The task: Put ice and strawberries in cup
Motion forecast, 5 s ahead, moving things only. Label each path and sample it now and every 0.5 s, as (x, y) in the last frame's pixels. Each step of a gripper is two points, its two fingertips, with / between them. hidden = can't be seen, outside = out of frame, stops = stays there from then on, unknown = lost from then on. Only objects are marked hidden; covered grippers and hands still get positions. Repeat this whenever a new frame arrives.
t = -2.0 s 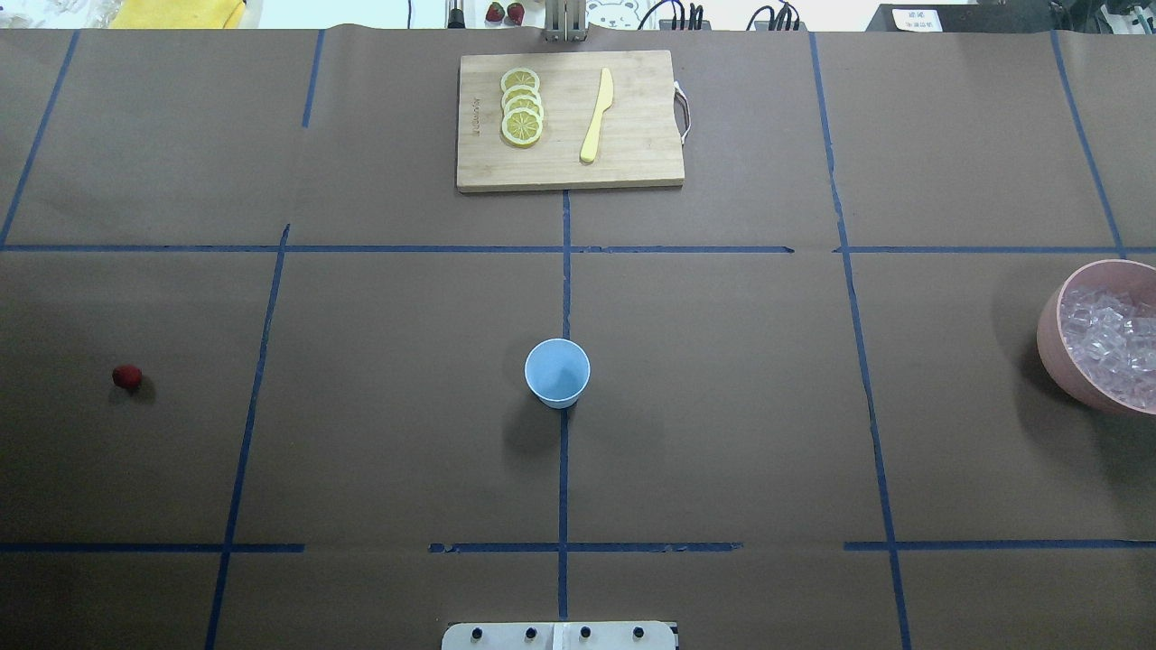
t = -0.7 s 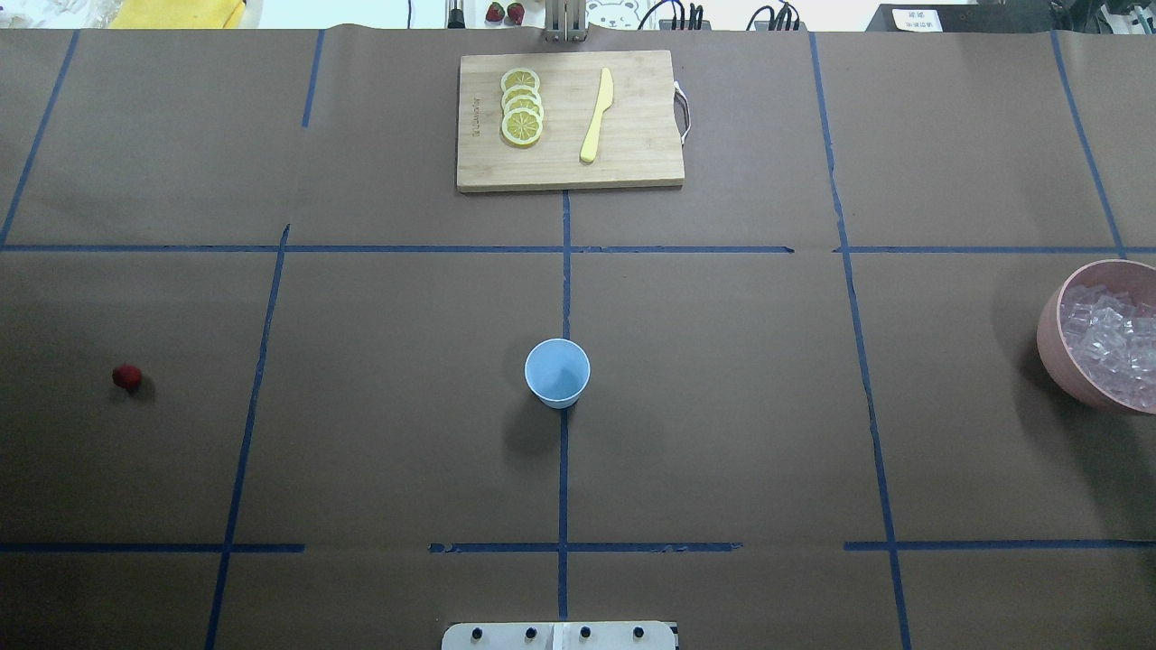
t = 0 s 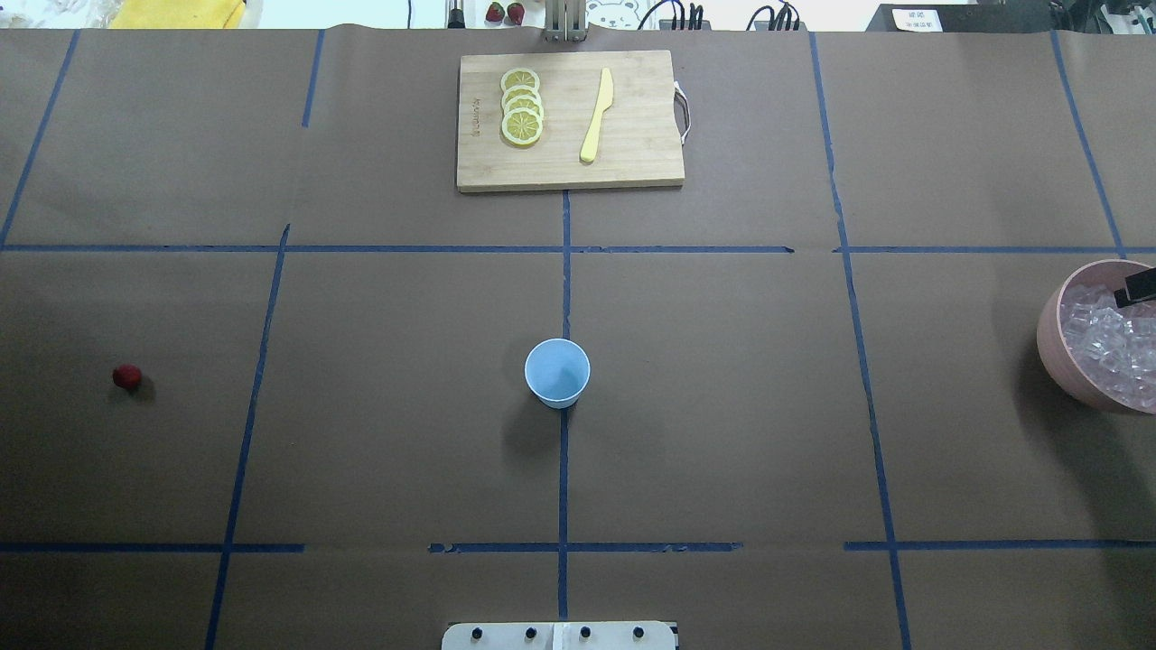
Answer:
clear ice cube: (1118, 327) (1118, 327) (1118, 327) (1118, 327) (1119, 327) (1122, 321) (1109, 286) (1020, 237) (871, 247) (699, 292) hidden
robot's right gripper: (1116, 302)/outside (1117, 305)/outside (1108, 315)/outside (1107, 322)/outside (1107, 326)/outside (1120, 326)/(1140, 326) (1109, 289)/(1129, 288) (1018, 230)/(1039, 228) (867, 242)/(887, 238) (672, 296)/(694, 294) (558, 340)/(580, 338)

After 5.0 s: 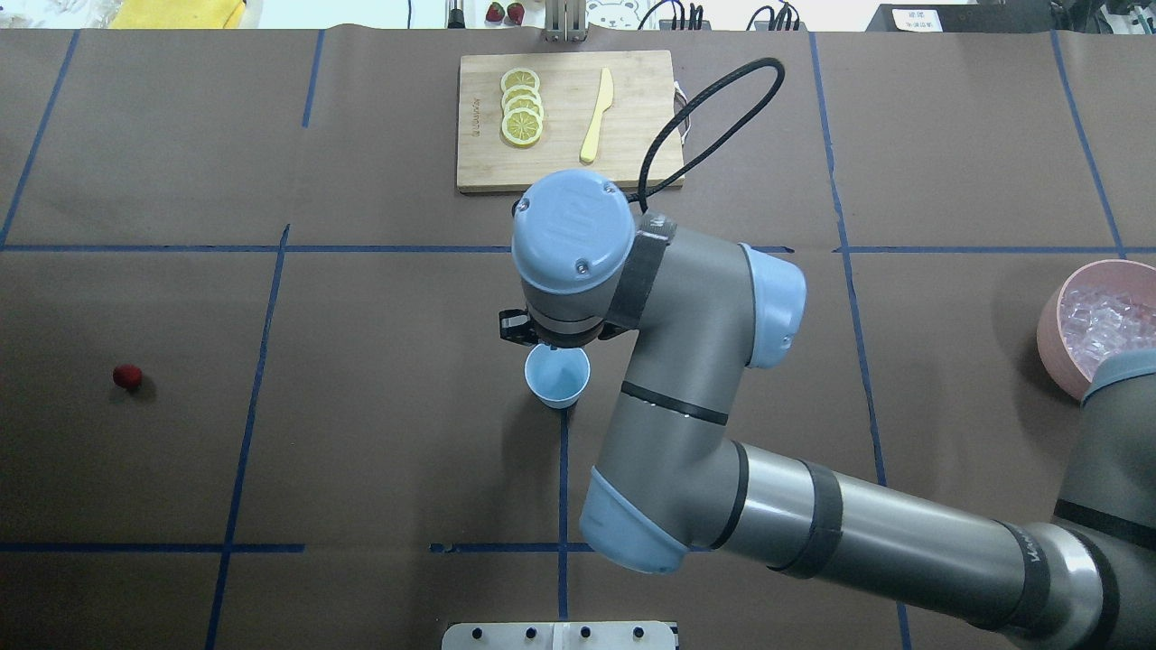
robot's right gripper: (556, 342)/(578, 340) (543, 369)/(565, 367) (519, 373)/(583, 367) (546, 331)/(620, 326) (728, 275)/(800, 261) (953, 255)/(1018, 230) (1090, 284)/(1148, 251) (1113, 310)/outside (1093, 333)/(1146, 302) (1089, 354)/(1139, 322) (1084, 359)/(1121, 333)

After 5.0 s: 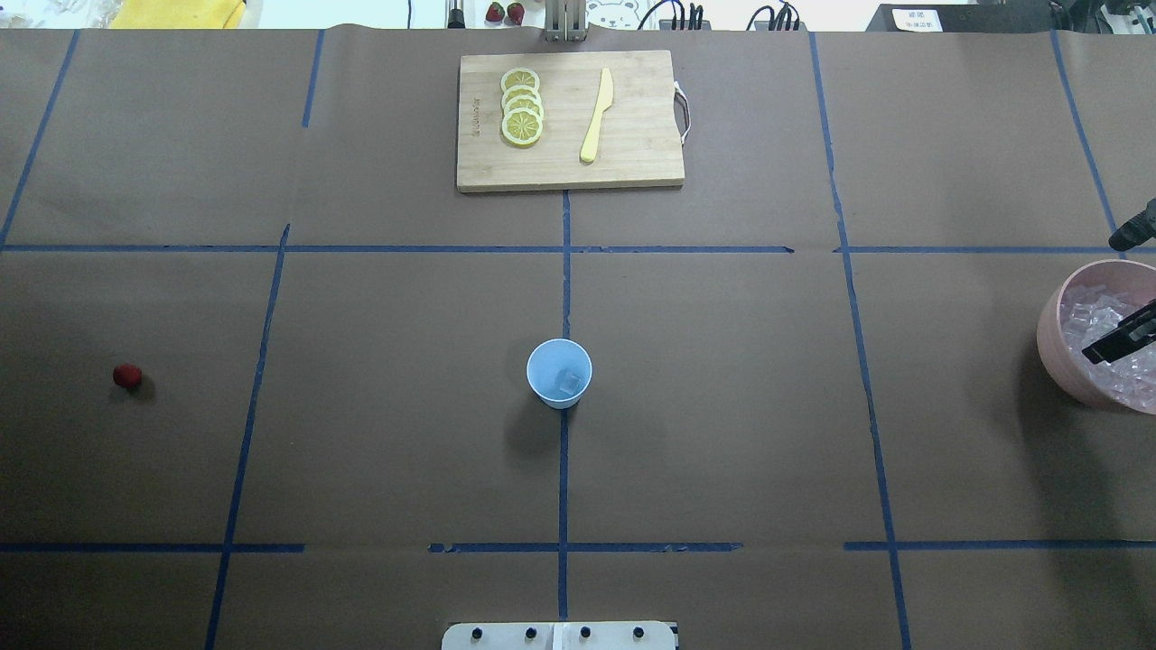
clear ice cube: (1089, 356) (1097, 343) (1095, 297) (1020, 246) (854, 258) (714, 297) hidden hidden hidden (549, 383) (549, 383)
robot's right gripper: (1085, 359)/(1120, 334) (1091, 349)/(1103, 341) (1093, 300)/(1106, 294) (1016, 244)/(1032, 241) (841, 260)/(857, 259) (701, 296)/(718, 295) (610, 346)/(629, 346) (563, 359)/(581, 358) (552, 356)/(573, 356) (525, 352)/(599, 350) (578, 303)/(654, 296)

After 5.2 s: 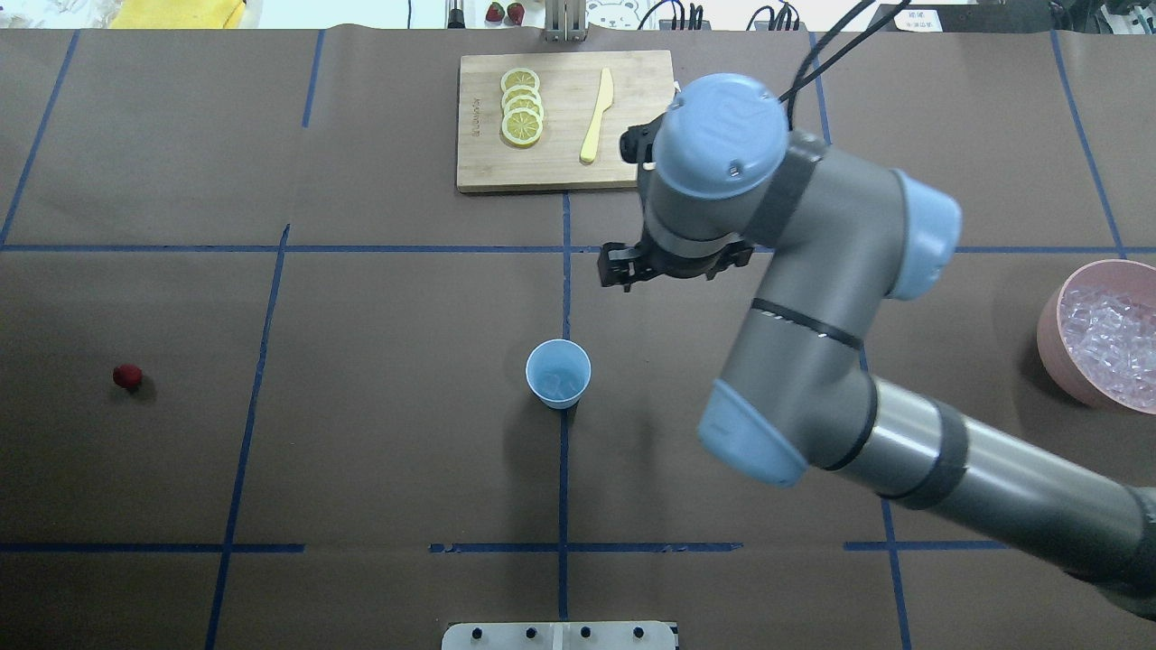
clear ice cube: (1125, 377) (1125, 377) (1125, 377) (1125, 377) (1125, 377) (1125, 377) (1125, 377) (1125, 377) (1126, 376) (1128, 363) (1088, 308)
robot's right gripper: (630, 284)/(706, 273) (866, 242)/(937, 217) (1094, 260)/(1154, 229) (1154, 295)/outside (1129, 337)/outside (1130, 370)/outside (1129, 377)/outside (1124, 379)/outside (1126, 375)/(1154, 363) (1128, 365)/(1143, 359) (1088, 316)/(1105, 310)

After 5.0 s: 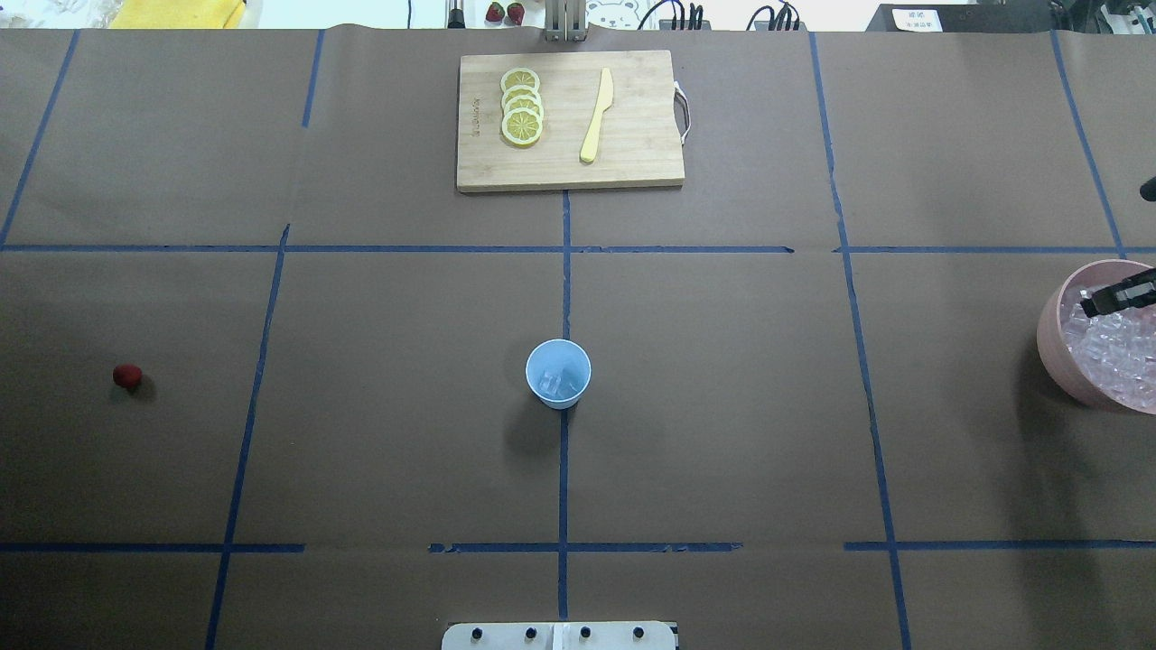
clear ice cube: (1086, 305) (984, 248) (829, 251) (667, 289) (574, 329) hidden hidden (562, 374) stops
robot's left gripper: outside outside outside outside outside outside outside outside outside outside outside/(34, 253)
robot's right gripper: (1083, 312)/(1100, 306) (980, 251)/(997, 245) (823, 253)/(842, 249) (653, 284)/(673, 279) (552, 329)/(573, 325) (543, 364)/(563, 359) (518, 371)/(584, 359) (549, 289)/(626, 283) (717, 190)/(792, 179) (996, 148)/(1060, 123) outside

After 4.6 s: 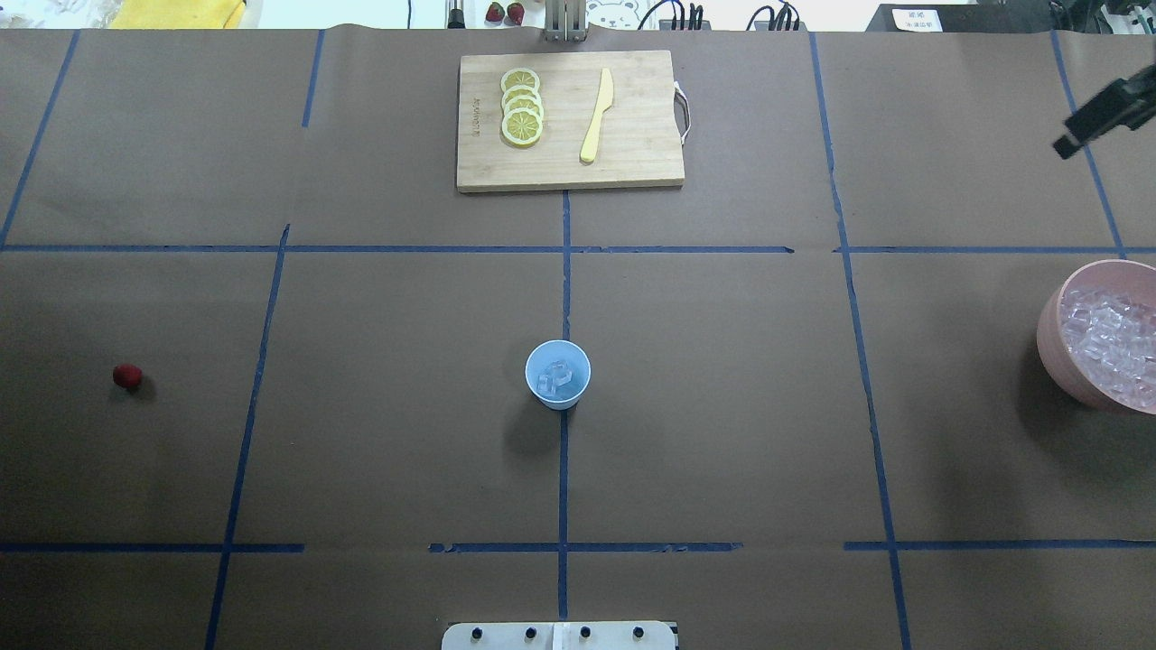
red strawberry: (126, 377) (126, 377) (126, 377) (126, 377) (126, 377) (126, 377) (128, 377) (135, 374) (143, 369) (184, 344) (301, 331)
robot's left gripper: outside outside/(64, 256) (60, 280)/(130, 292) (86, 317)/(152, 324) (90, 350)/(155, 355) (97, 365)/(159, 369) (117, 372)/(143, 374) (128, 370)/(148, 372) (139, 360)/(160, 361) (160, 339)/(185, 341) (295, 310)/(321, 312)
robot's right gripper: (1054, 156)/(1116, 130) outside outside outside outside stops

